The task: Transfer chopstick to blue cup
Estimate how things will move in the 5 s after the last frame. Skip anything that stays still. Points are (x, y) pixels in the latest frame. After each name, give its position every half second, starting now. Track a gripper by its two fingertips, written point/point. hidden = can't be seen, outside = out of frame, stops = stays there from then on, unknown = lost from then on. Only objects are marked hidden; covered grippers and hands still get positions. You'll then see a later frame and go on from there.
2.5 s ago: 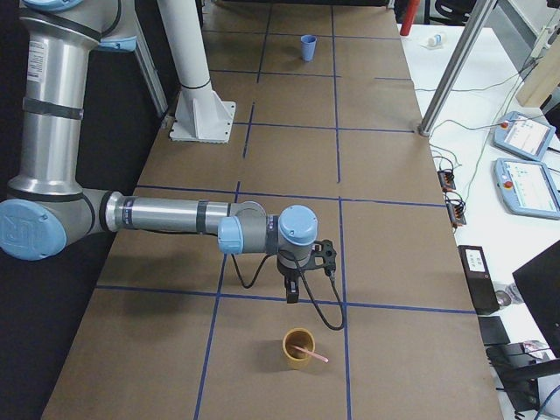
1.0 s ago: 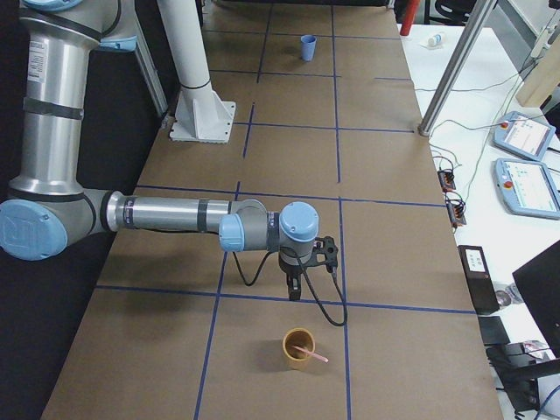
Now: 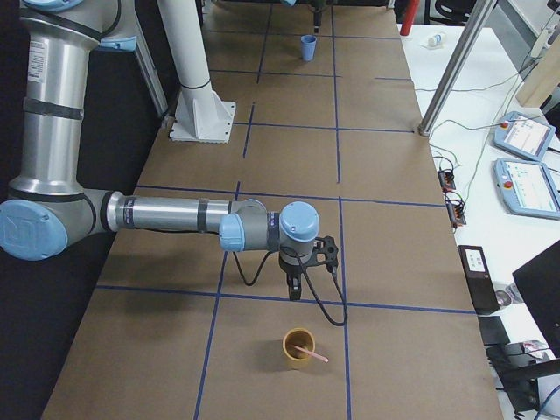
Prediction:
blue cup: (308, 47) (308, 48) (309, 48) (311, 54) (311, 77) (311, 100) (310, 107) (309, 110) stops
robot's left gripper: (317, 37)/(315, 42) (310, 44)/(307, 50) (308, 49)/(307, 53) (314, 52)/(313, 52) (324, 63)/(324, 64) (311, 95)/(311, 95) (305, 109)/(305, 109) (304, 107)/(304, 109) (315, 78)/(312, 86) (335, 40)/(330, 47) (327, 27)/(324, 33)

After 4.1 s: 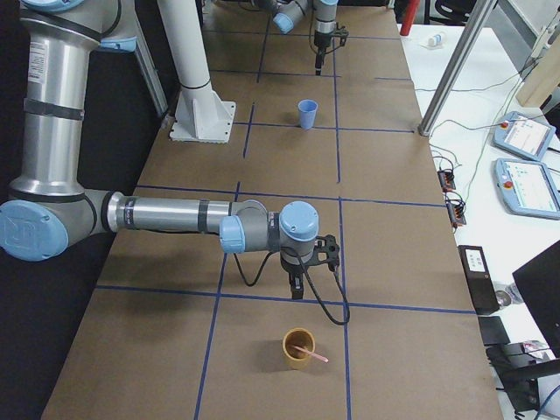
robot's left gripper: (320, 69)/(316, 77) (335, 34)/(330, 41) (325, 25)/(323, 32) (317, 20)/(316, 27) (316, 18)/(316, 25) (311, 15)/(309, 21) (311, 13)/(309, 19) (312, 9)/(310, 15) stops
robot's right gripper: (293, 263)/(296, 293) (294, 262)/(297, 291) (296, 259)/(300, 288) (292, 272)/(295, 302) (292, 274)/(295, 304) (297, 255)/(301, 285) (288, 256)/(291, 286) (293, 276)/(292, 308) (305, 301)/(302, 336) (313, 326)/(309, 361) (321, 338)/(318, 368)

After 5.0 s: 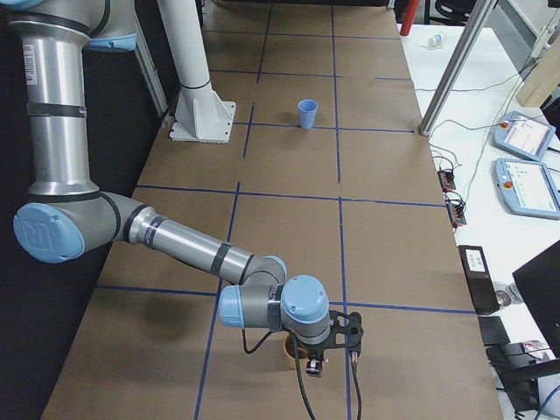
pink chopstick: (310, 354) (317, 344) (324, 335) (328, 307) (330, 263) (330, 210) (330, 151) (327, 108) (325, 89) (323, 87) (318, 92)
robot's right gripper: (321, 337)/(318, 368) (320, 350)/(319, 356) (334, 339)/(334, 343) (337, 305)/(337, 309) (335, 262)/(336, 265) (342, 203)/(342, 205) (341, 143)/(341, 145) (333, 103)/(332, 104) (327, 85)/(326, 87) (328, 86)/(328, 87) (321, 92)/(320, 93)

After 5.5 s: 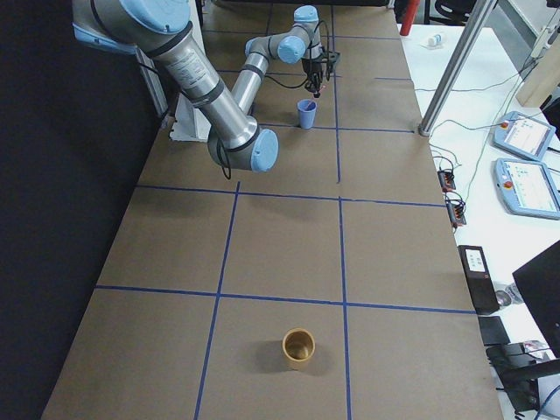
robot's right gripper: (317, 96)/(317, 98) (319, 92)/(314, 100) (328, 87)/(321, 102) (345, 110)/(343, 127) (353, 157)/(358, 178) (330, 220)/(340, 245) (283, 273)/(289, 304) (275, 279)/(277, 311) stops

